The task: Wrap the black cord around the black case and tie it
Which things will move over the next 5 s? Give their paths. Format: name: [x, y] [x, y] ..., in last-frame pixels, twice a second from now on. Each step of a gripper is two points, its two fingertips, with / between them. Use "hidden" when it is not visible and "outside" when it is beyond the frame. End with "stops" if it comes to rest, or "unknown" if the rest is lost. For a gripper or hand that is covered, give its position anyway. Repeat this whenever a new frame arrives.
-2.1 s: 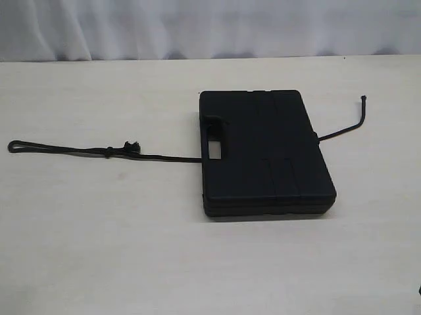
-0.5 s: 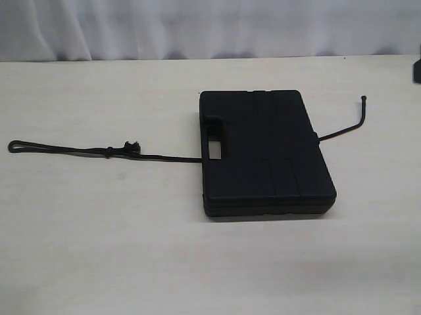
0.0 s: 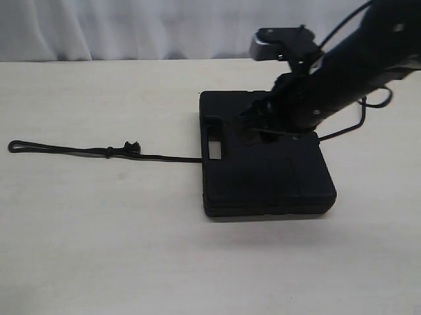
black plastic case: [264, 153] [264, 153] [264, 153] [263, 153] [260, 145] [260, 132] [261, 119] [267, 99] [274, 93] [244, 105] [197, 131]
black cord with loop: [155, 157] [155, 157] [155, 157] [155, 157] [154, 155] [153, 155] [152, 159] [151, 161] stops
robot's right gripper: [242, 142]/[268, 136] [177, 145]/[202, 137] [185, 148]/[210, 140] [190, 156]/[212, 148] [198, 153]/[206, 151] [208, 143]/[217, 139] [220, 117]/[230, 115] [244, 62]/[252, 66] [239, 47]/[244, 52] [217, 53]/[223, 60] [164, 80]/[170, 88]

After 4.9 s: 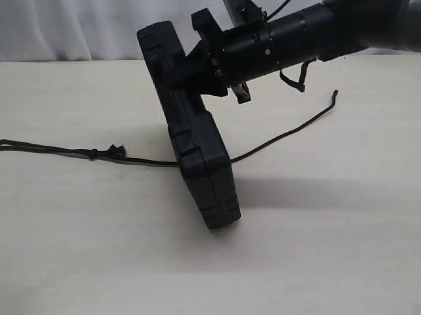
black plastic case: [193, 131] [210, 132] [201, 121] [223, 115] [232, 113] [233, 112] [234, 112] [236, 111] [241, 112] [245, 111] [252, 110]
robot's right gripper: [163, 79]/[169, 87] [183, 98]/[190, 104] [168, 62]/[175, 70] [212, 49]/[215, 58] [219, 51]/[222, 60] [220, 50]/[225, 65] [222, 51]/[227, 65] [227, 51]/[233, 64] [235, 56]/[244, 67] [248, 67]/[264, 67] [238, 68]/[250, 67]

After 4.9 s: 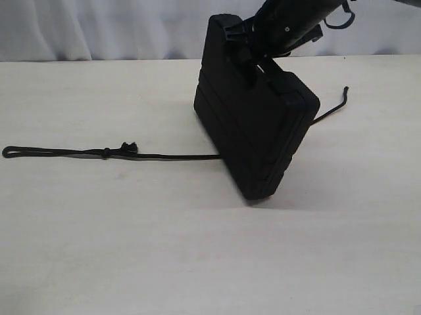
robot's right gripper: [238, 67]/[250, 66] [239, 69]/[252, 68] [240, 72]/[254, 71] [242, 71]/[256, 69] [243, 68]/[258, 66] [245, 66]/[259, 64] [245, 60]/[261, 58] [246, 66]/[265, 63] [248, 65]/[266, 62] [250, 65]/[264, 63] [246, 65]/[261, 64]

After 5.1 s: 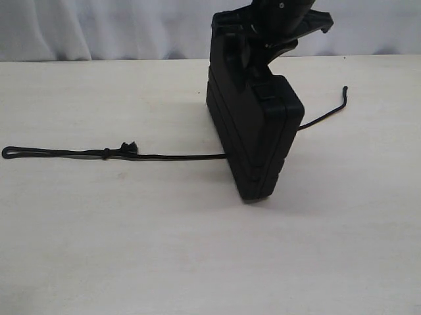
black plastic case: [250, 110] [246, 113] [242, 116] [237, 119] stops
robot's left gripper: outside outside outside outside outside outside outside outside outside [92, 149]/[96, 157] [89, 141]/[92, 165]
robot's right gripper: [243, 66]/[259, 65] [233, 68]/[249, 69] [233, 67]/[249, 69] [229, 72]/[246, 74] [229, 72]/[246, 74] [232, 71]/[249, 72] stops

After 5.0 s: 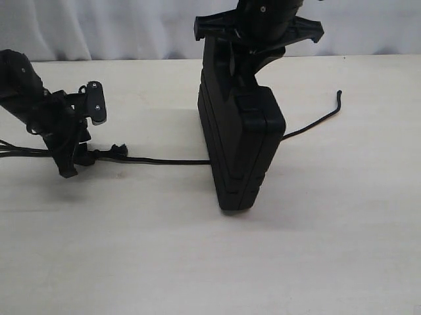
black cord with loop: [145, 160] [146, 164] [161, 177] [163, 180] [161, 181] [161, 181] [160, 179] [172, 182] stops
robot's left gripper: [89, 141]/[92, 165] [95, 162]/[95, 168] [120, 167]/[123, 167] [122, 183]/[144, 178] [111, 155]/[126, 166] [106, 163]/[119, 178] [107, 167]/[111, 171] [123, 176]/[130, 175] [95, 157]/[113, 174] [117, 163]/[97, 183] [125, 165]/[103, 183]

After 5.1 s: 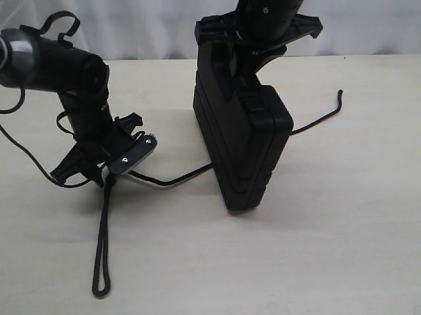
black cord with loop: [171, 182] [182, 186] [207, 164] [196, 127] [196, 124] [200, 130] [202, 134] [232, 132] [270, 128] stops
robot's left gripper: [124, 167]/[103, 185] [121, 188]/[116, 194] [132, 164]/[133, 169] [132, 121]/[135, 123] [115, 88]/[120, 90] [132, 99]/[136, 103] [122, 70]/[127, 76] [161, 74]/[166, 81] [207, 76]/[211, 84] [176, 71]/[188, 107] [186, 89]/[197, 124]

